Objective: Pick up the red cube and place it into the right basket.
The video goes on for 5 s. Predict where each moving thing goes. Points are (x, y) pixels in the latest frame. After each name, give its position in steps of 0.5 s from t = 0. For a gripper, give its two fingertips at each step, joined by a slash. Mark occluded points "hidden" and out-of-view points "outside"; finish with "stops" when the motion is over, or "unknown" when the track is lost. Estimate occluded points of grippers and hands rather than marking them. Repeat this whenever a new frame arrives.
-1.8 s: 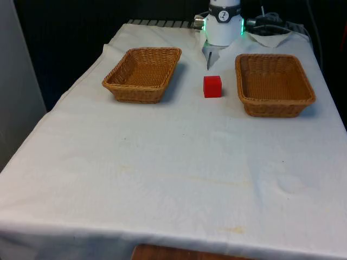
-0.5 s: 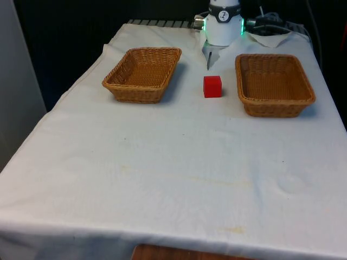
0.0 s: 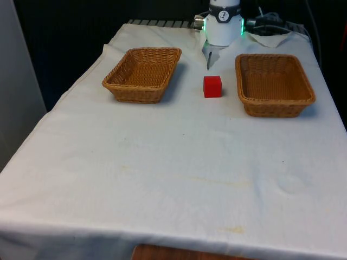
black two-finger gripper: outside (205, 13)/(242, 16) (204, 27)/(239, 30) (203, 39)/(237, 41) (202, 45)/(236, 47) (201, 49)/(234, 52) (199, 55)/(231, 58) (203, 65)/(235, 67) (199, 69)/(231, 72) (198, 75)/(229, 78) (198, 78)/(229, 82)

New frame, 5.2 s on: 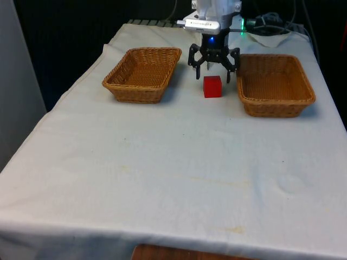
red cube: (213, 87) (213, 87) (213, 87) (213, 87) (214, 87) (219, 87) (221, 77) (221, 61) (211, 54) (194, 52) (176, 51)
black two-finger gripper: (198, 79)/(228, 83) (197, 80)/(228, 84) (201, 82)/(231, 87) (203, 84)/(233, 89) (204, 87)/(235, 90) (210, 89)/(229, 92) (211, 80)/(231, 81) (211, 64)/(232, 65) (201, 56)/(222, 57) (185, 54)/(205, 54) (168, 54)/(187, 54)

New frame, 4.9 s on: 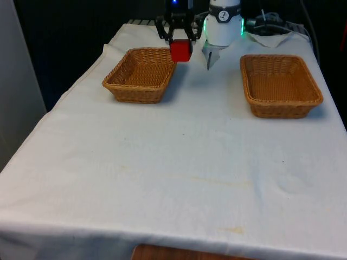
red cube: (180, 50) (162, 55) (147, 59) (144, 66) (146, 74) stops
black two-finger gripper: (171, 53)/(191, 53) (154, 57)/(172, 60) (139, 61)/(157, 63) (136, 67)/(153, 70) (130, 66)/(158, 69) (127, 61)/(157, 63) (126, 55)/(157, 56) (131, 48)/(163, 49) (144, 44)/(178, 43) (163, 47)/(199, 45) (178, 53)/(213, 51)

